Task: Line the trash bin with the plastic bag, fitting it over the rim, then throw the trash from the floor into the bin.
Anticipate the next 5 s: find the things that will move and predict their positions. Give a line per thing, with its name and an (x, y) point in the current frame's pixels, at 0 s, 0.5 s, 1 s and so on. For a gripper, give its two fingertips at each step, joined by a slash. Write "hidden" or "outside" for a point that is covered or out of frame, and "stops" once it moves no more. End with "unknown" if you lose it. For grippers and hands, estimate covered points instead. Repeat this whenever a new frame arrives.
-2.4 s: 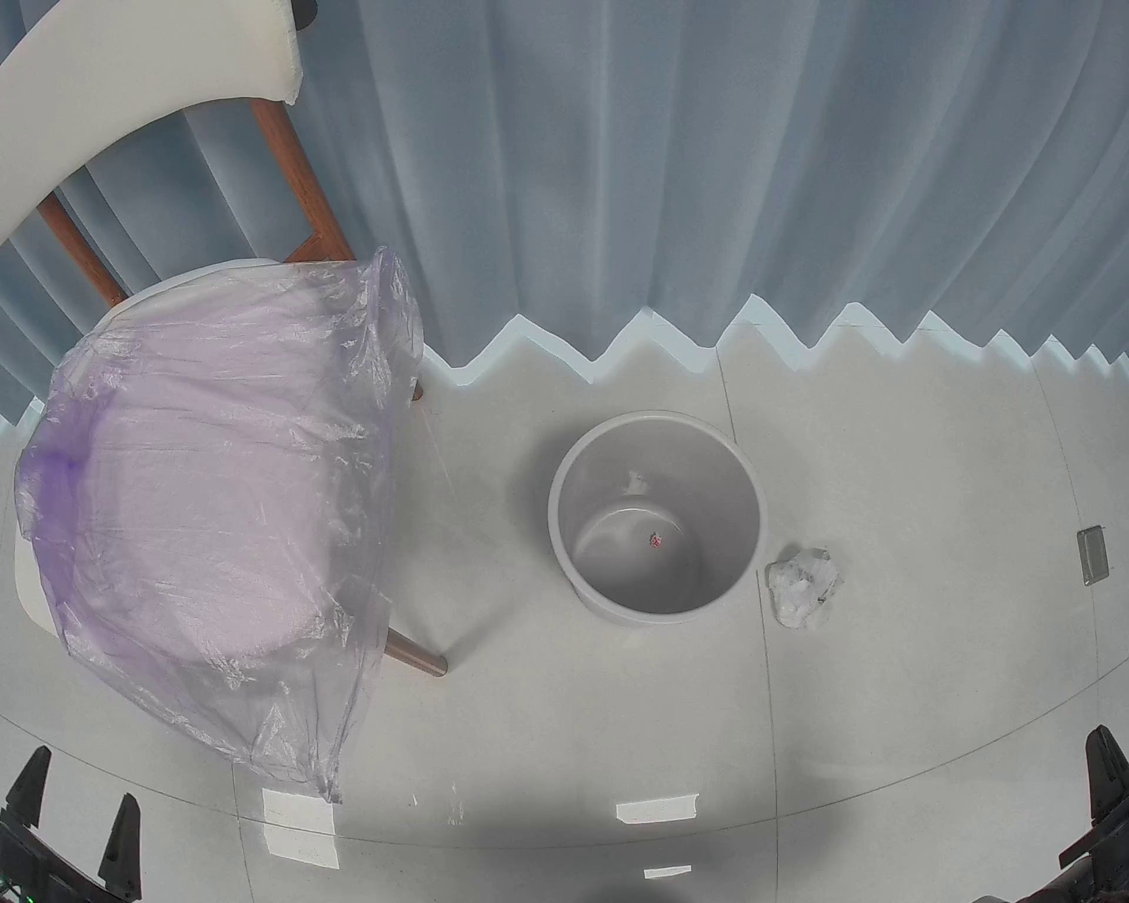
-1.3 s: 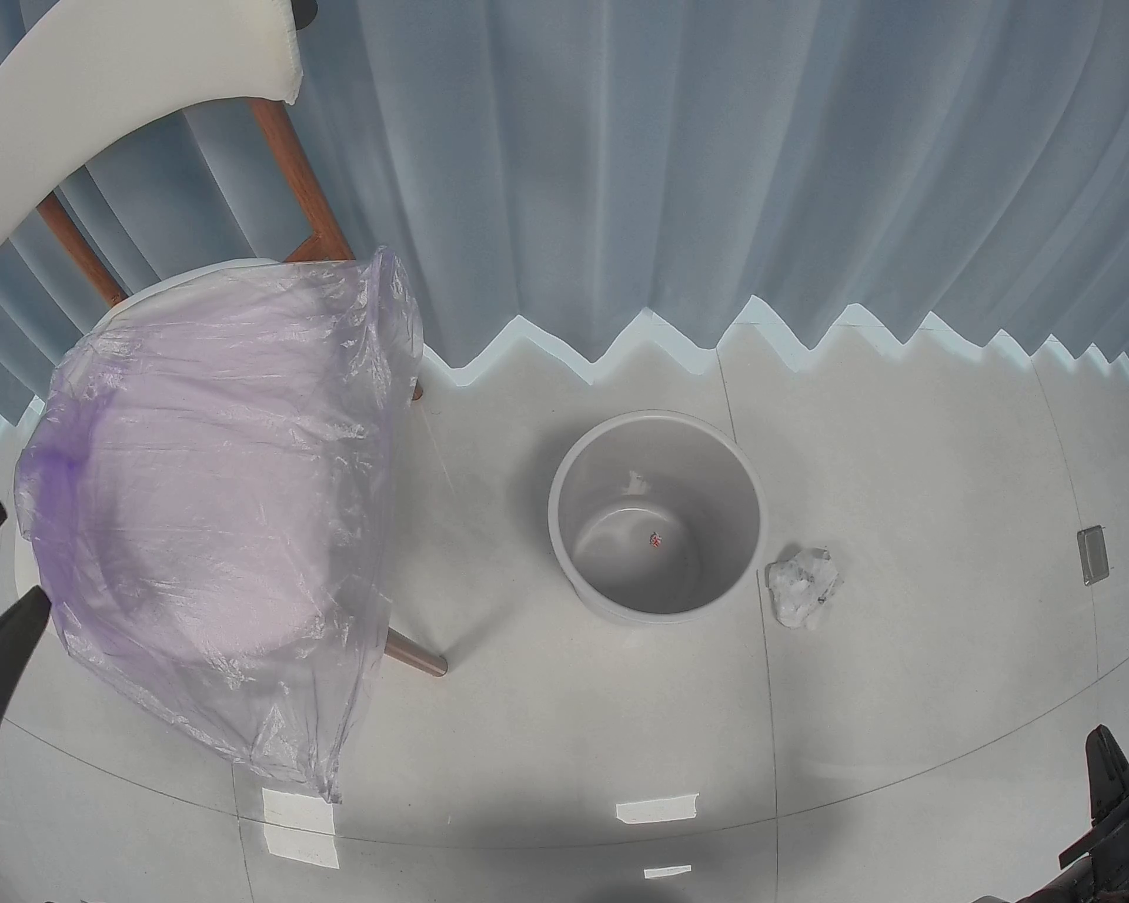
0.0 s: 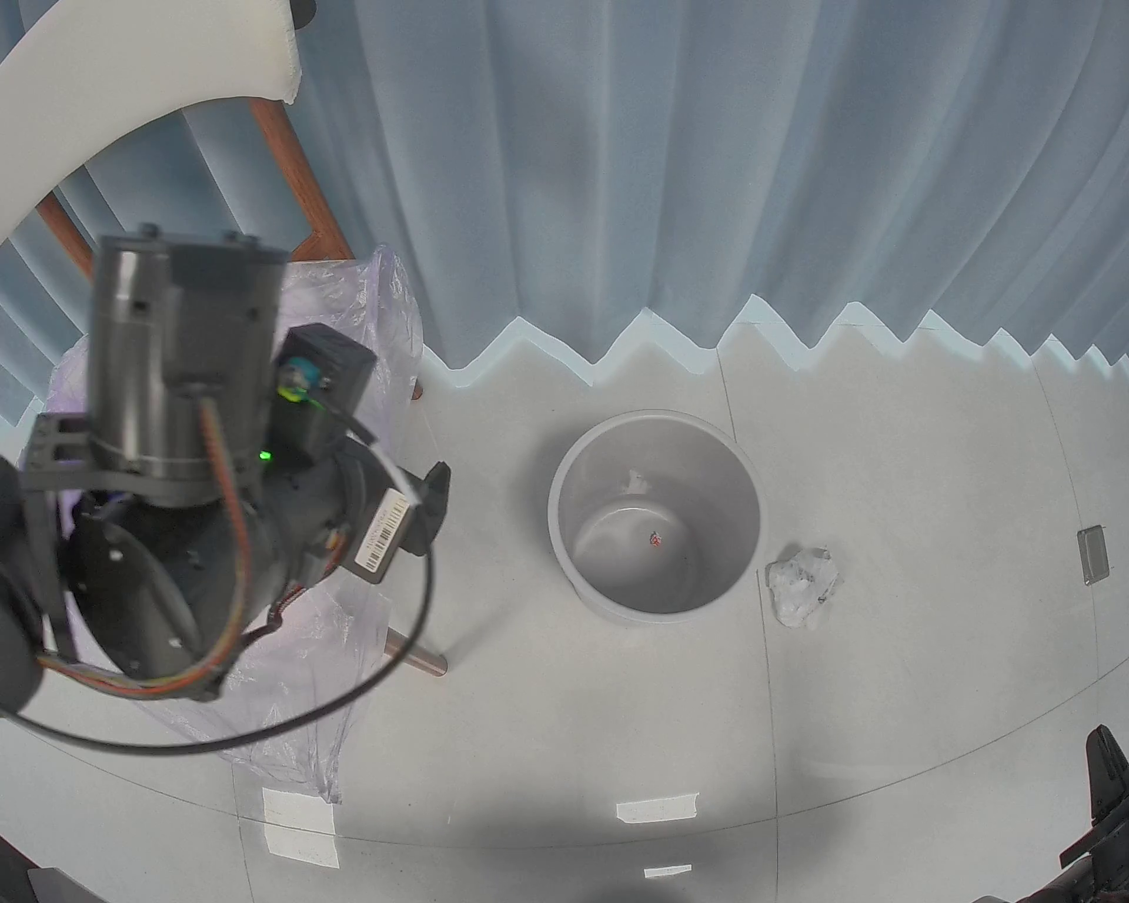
purple plastic bag: (226, 503) (226, 503) (226, 503) (224, 499) (224, 508) (226, 526) (324, 543) (495, 522) (662, 506) (759, 511) (744, 503)
robot's left gripper: (300, 392)/(435, 473) (325, 431)/(424, 525) (305, 406)/(390, 488) (363, 409)/(367, 413) (240, 371)/(246, 374) (240, 372)/(245, 372) (309, 206)/(311, 198) (588, 111)/(595, 101) (834, 200)/(843, 195) (831, 253)/(838, 250) (750, 306)/(755, 305)

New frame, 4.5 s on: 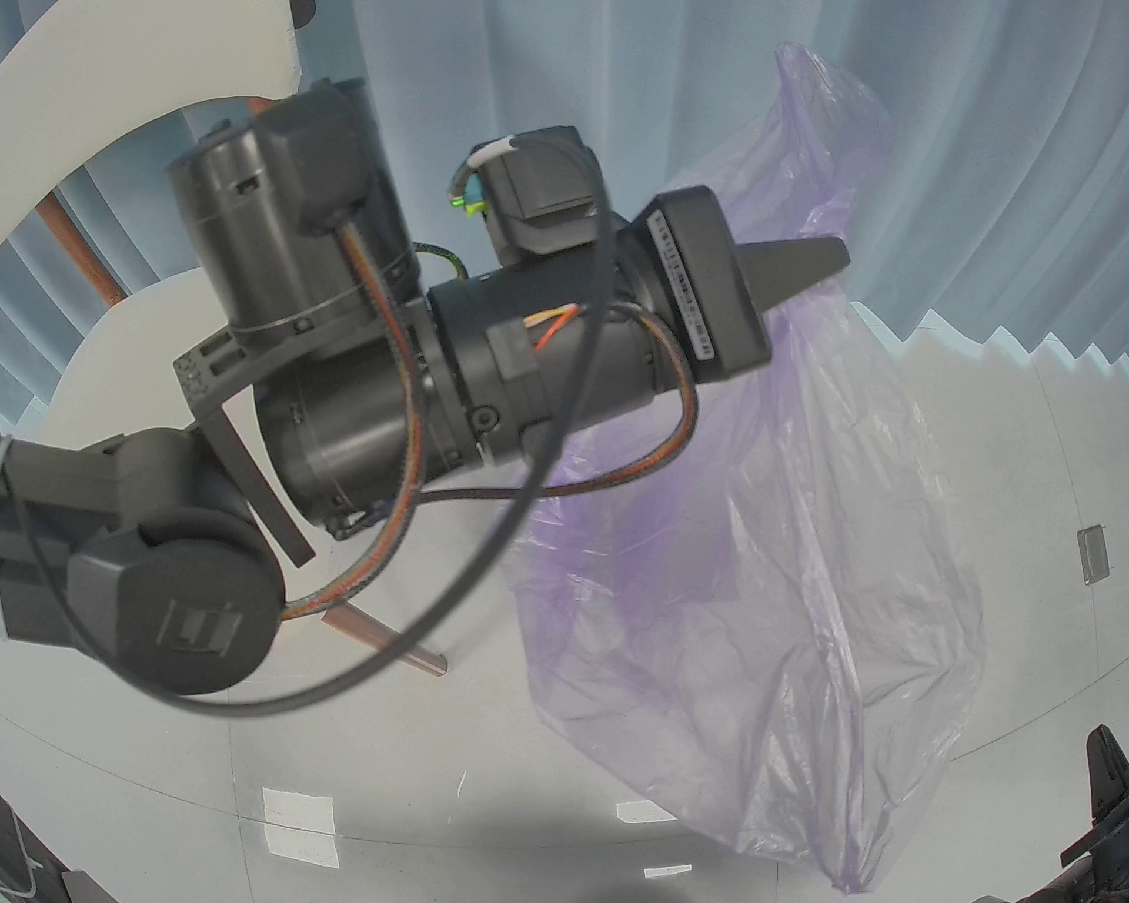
purple plastic bag: (759, 511) (744, 503) (746, 511) (731, 493) (715, 489) (700, 485) (687, 467) (686, 455) (669, 500) (673, 535) (673, 546)
robot's left gripper: (831, 253)/(838, 250) (750, 306)/(755, 305) (721, 371)/(725, 370) (684, 349)/(688, 348) (673, 319)/(678, 318) (663, 296)/(667, 294) (668, 294)/(673, 292) (661, 348)/(666, 347) (647, 420)/(651, 419) (631, 559)/(636, 560) (623, 585)/(628, 586)
robot's right gripper: (1094, 736)/(1097, 734) (1094, 736)/(1097, 734) (1093, 737)/(1096, 735) (1100, 675)/(1102, 674) (938, 687)/(940, 686) (733, 710)/(737, 709) (633, 604)/(636, 605) (690, 506)/(693, 508) (666, 693)/(670, 694) (824, 725)/(827, 727) (837, 392)/(839, 395)

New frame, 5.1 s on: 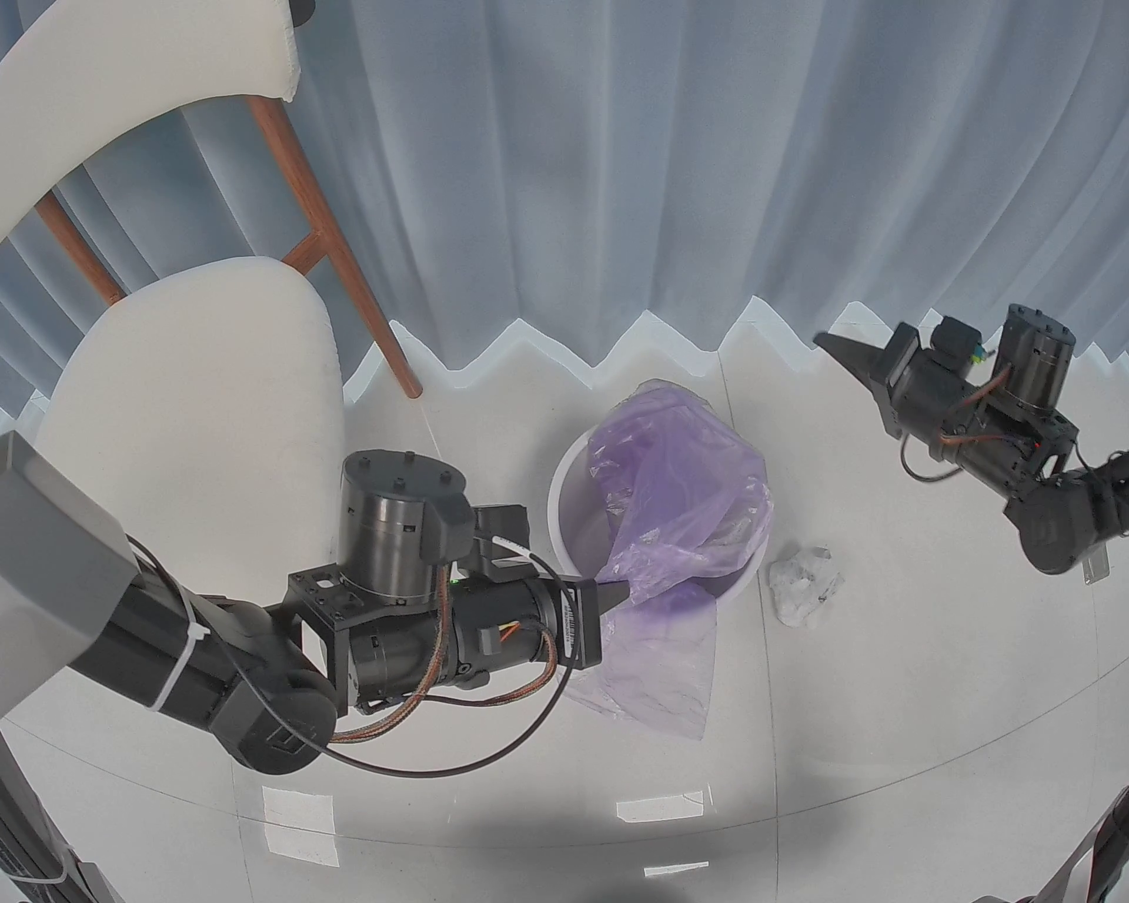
purple plastic bag: (672, 547) (662, 566) (653, 586) (650, 564) (647, 543) (643, 525) (644, 521) (647, 517) (647, 517) (646, 520) (664, 508)
robot's left gripper: (620, 587)/(625, 588) (613, 587)/(618, 588) (601, 564)/(606, 564) (594, 526)/(599, 526) (602, 467)/(606, 465) (591, 447)/(595, 444) (586, 446)/(589, 442) (606, 446)/(610, 442) (610, 446)/(613, 442) (599, 443)/(613, 430) (514, 477)/(584, 410)
robot's right gripper: (817, 342)/(819, 345) (665, 435)/(667, 437) (691, 538)/(693, 539) (736, 465)/(739, 467) (841, 608)/(844, 609) (812, 647)/(820, 645) (689, 640)/(764, 600) (686, 573)/(763, 527) (654, 581)/(705, 549) (705, 564)/(710, 562) (753, 529)/(758, 527)

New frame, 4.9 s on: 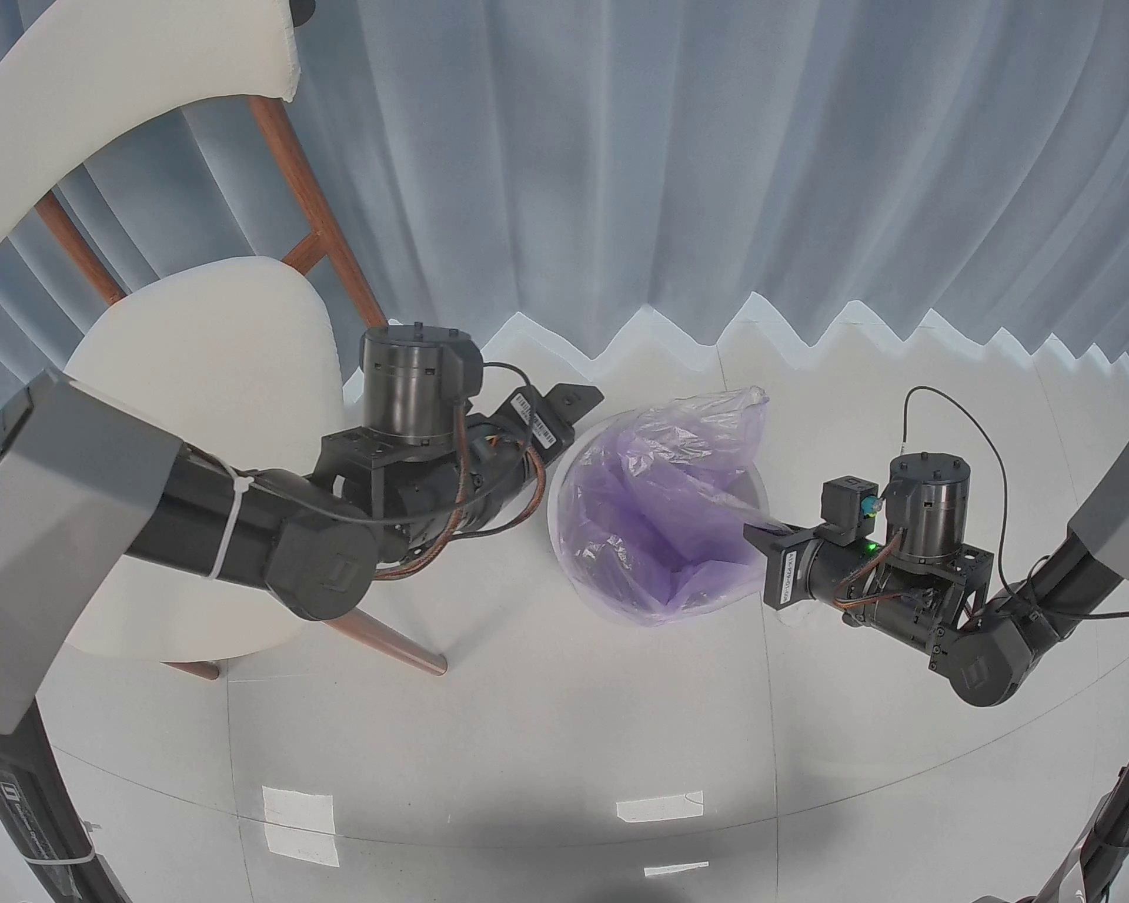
purple plastic bag: (663, 508) (669, 508) (670, 505) (677, 485) (680, 468) (681, 453) (682, 462) (683, 479) (682, 501) (681, 523) (682, 535)
robot's left gripper: (525, 466)/(595, 398) (532, 487)/(610, 445) (548, 511)/(612, 506) (574, 478)/(578, 477) (552, 437)/(556, 435) (557, 407)/(560, 404) (526, 466)/(531, 464) (532, 545)/(537, 543) (499, 630)/(504, 630) (493, 621)/(498, 622) (482, 592)/(505, 592)
robot's right gripper: (750, 532)/(754, 531) (758, 522)/(762, 521) (756, 512)/(760, 511) (789, 479)/(793, 479) (843, 420)/(846, 421) (816, 409)/(819, 410) (822, 475)/(826, 476) (801, 540)/(804, 540) (800, 612)/(803, 611) (811, 601)/(815, 601) (789, 560)/(840, 557)

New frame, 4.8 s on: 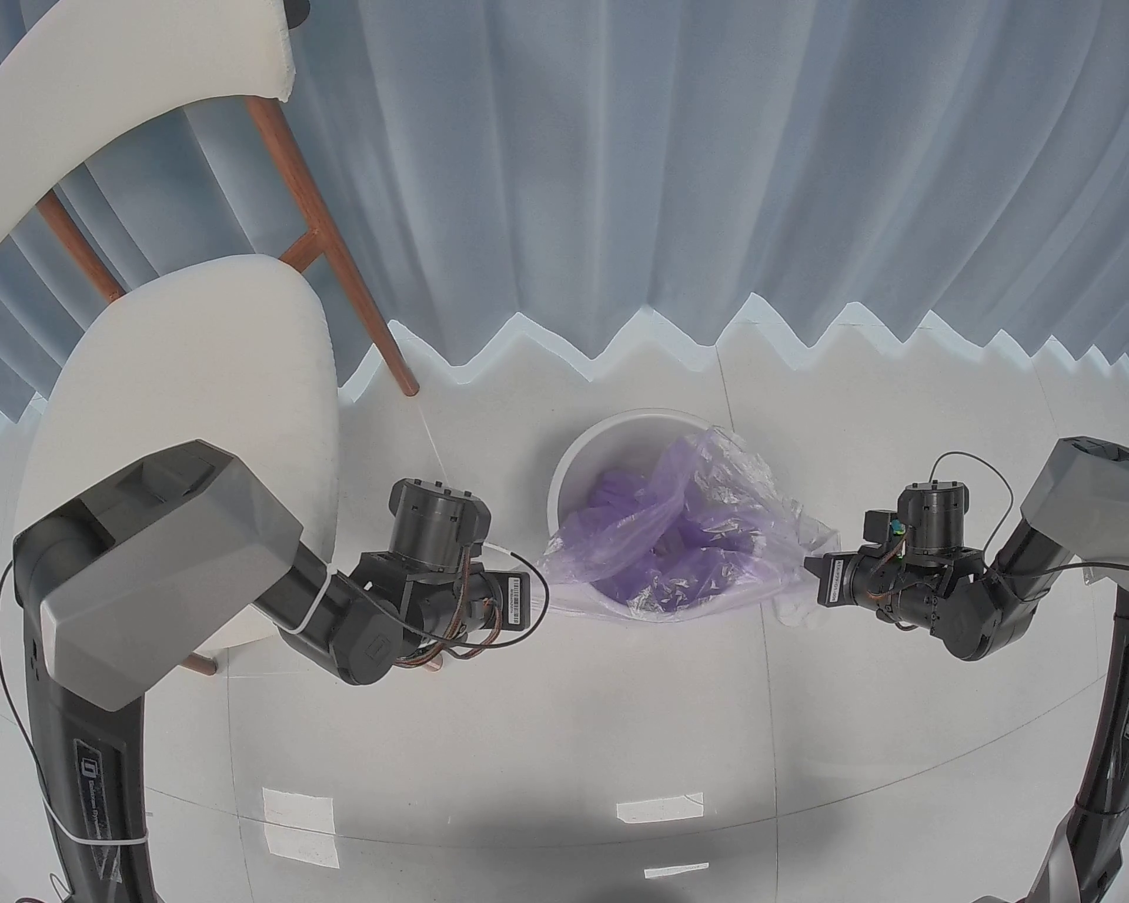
purple plastic bag: (681, 536) (684, 533) (686, 529) (690, 545) (694, 589) (699, 633) (696, 629) (682, 619) (670, 633) (661, 642) (654, 642)
white chair with wooden legs: (182, 358) (180, 357) (179, 355) (175, 371) (167, 412) (159, 453) (157, 462) stops
robot's left gripper: (499, 583)/(503, 583) (460, 583)/(546, 585) (497, 550)/(593, 571) (525, 529)/(617, 560) (549, 525)/(640, 567) (579, 554)/(670, 601) (580, 539)/(623, 555) (565, 515)/(570, 516) (552, 540)/(556, 541) (535, 556)/(539, 556) (514, 526)/(566, 534)
robot's right gripper: (809, 565)/(818, 564) (790, 592)/(849, 581) (802, 555)/(857, 533) (786, 536)/(842, 510) (773, 524)/(829, 499) (800, 521)/(803, 520) (794, 516)/(797, 514) (773, 495)/(776, 494) (742, 518)/(745, 516) (742, 542)/(750, 539) (777, 543)/(824, 544)

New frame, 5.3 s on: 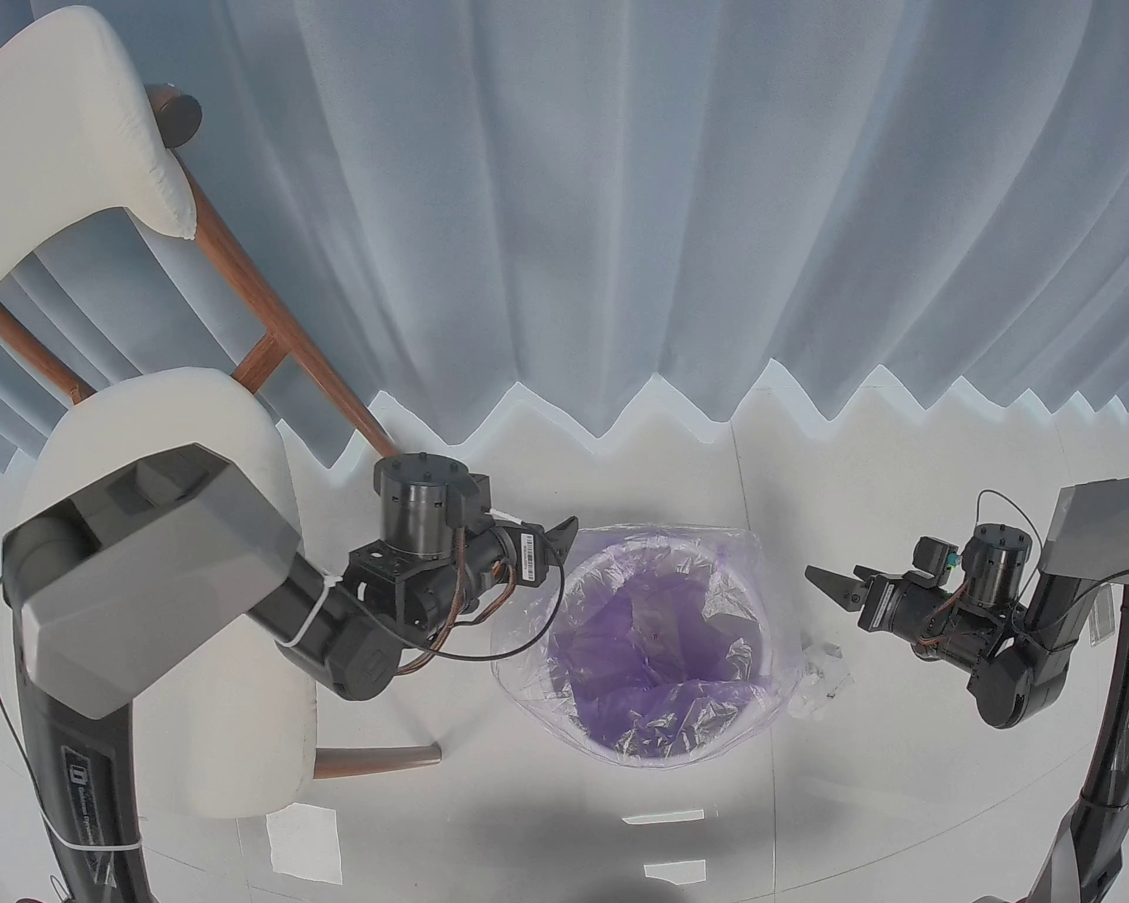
purple plastic bag: (654, 642) (654, 642) (654, 645) (654, 650) (654, 649) (663, 650) (669, 653) (666, 654) (666, 654) (666, 634) (664, 601)
white chair with wooden legs: (150, 467) (157, 462) (166, 467) (204, 451) (198, 435) (187, 434) (183, 436) (183, 436) (183, 436) (188, 419) (196, 390)
robot's left gripper: (481, 513)/(569, 523) (454, 629)/(546, 649) (460, 650)/(550, 669) (466, 656)/(555, 677) (442, 598)/(540, 622) (372, 537)/(483, 566) (360, 559)/(433, 547) (491, 780)/(577, 842) (513, 794)/(613, 839) (507, 772)/(608, 795) (424, 721)/(500, 718)
robot's right gripper: (810, 575)/(857, 576) (803, 631)/(850, 616) (781, 644)/(825, 627) (799, 641)/(802, 640) (800, 641)/(803, 640) (820, 617)/(823, 616) (863, 645)/(866, 644) (843, 658)/(846, 657) (815, 662)/(868, 651) (852, 663)/(905, 657) (870, 643)/(923, 640)

